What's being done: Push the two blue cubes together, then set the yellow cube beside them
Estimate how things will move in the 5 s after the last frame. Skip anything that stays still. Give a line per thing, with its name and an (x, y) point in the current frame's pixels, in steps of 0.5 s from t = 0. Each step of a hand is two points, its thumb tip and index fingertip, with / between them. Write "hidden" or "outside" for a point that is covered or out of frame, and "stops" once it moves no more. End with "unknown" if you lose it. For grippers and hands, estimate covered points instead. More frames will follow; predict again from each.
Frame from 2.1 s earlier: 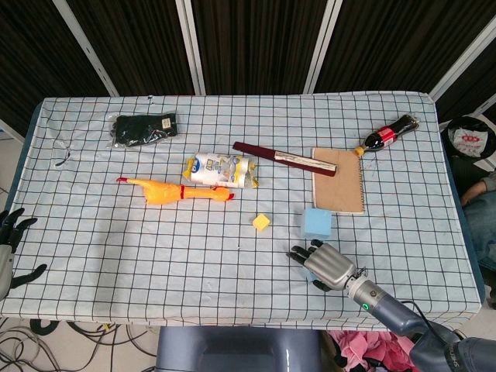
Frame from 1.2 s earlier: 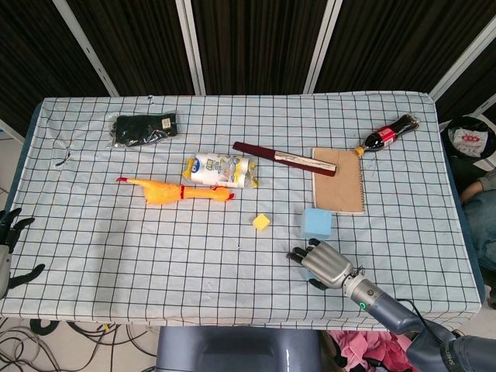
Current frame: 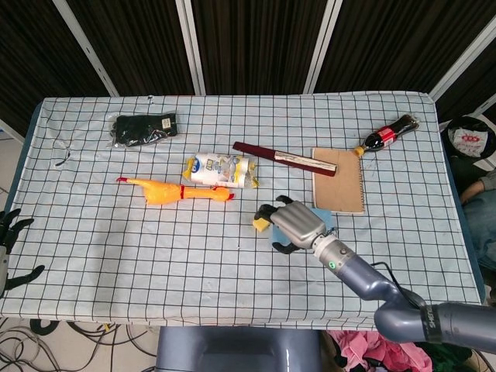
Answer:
small blue cube: (283, 235) (270, 220) (276, 218) (283, 219) (287, 221) (288, 222) (291, 223) (294, 223) stops
right robot hand: (273, 244)/(256, 218) (263, 228)/(246, 204) (268, 225)/(252, 203) (275, 226)/(259, 203) (280, 228)/(263, 206) (281, 229)/(265, 207) (284, 230)/(268, 209) (286, 230)/(271, 209) stops

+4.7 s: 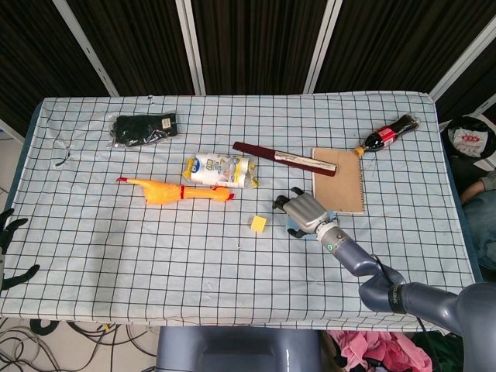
right robot hand: (288, 230)/(274, 208) (289, 231)/(274, 208) (291, 232)/(276, 208) (291, 232)/(276, 208) (293, 233)/(275, 207) (295, 234)/(276, 206) (291, 234)/(270, 203) (278, 235)/(259, 201) (261, 237)/(244, 202) (248, 237)/(234, 201) (248, 232)/(236, 196)

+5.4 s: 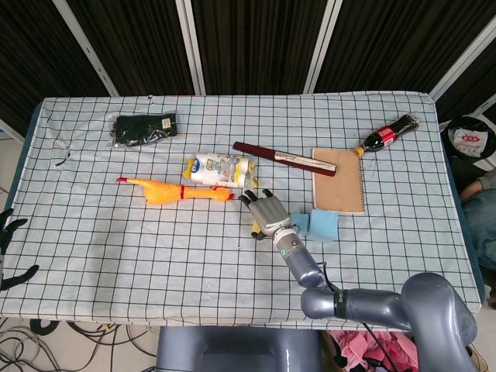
yellow cube: (259, 225) (259, 225) (259, 225) (259, 225) (258, 225) (260, 225) (269, 224) (273, 223) (275, 222) (278, 223) (281, 223)
right robot hand: (252, 233)/(239, 198) (252, 232)/(239, 197) (251, 231)/(238, 200) (250, 231)/(238, 203) (249, 230)/(237, 206) (250, 229)/(239, 206) (259, 229)/(245, 207) (263, 228)/(248, 208) (266, 227)/(251, 208) (271, 227)/(256, 209) (275, 228)/(260, 210)

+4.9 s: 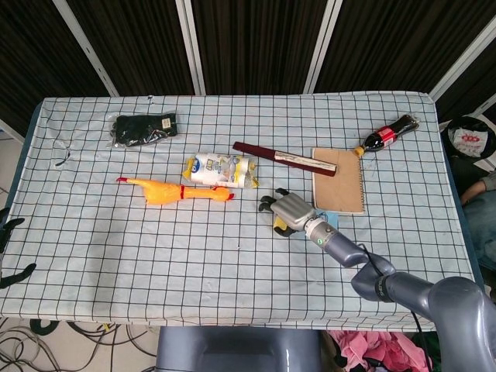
right robot hand: (275, 228)/(260, 210) (276, 230)/(260, 212) (274, 227)/(257, 208) (271, 225)/(255, 208) (272, 226)/(260, 213) (276, 227)/(267, 212) (278, 228)/(267, 215) (278, 228)/(267, 216) (279, 229)/(269, 217) (281, 230)/(271, 219) (283, 231)/(273, 220)

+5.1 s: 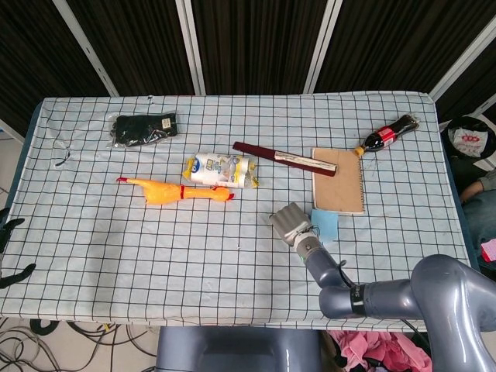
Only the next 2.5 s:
right robot hand: (284, 231)/(273, 220) (285, 231)/(275, 220) (285, 231)/(274, 220) (292, 224)/(280, 207) (331, 211)/(322, 179) (404, 247)/(412, 203)

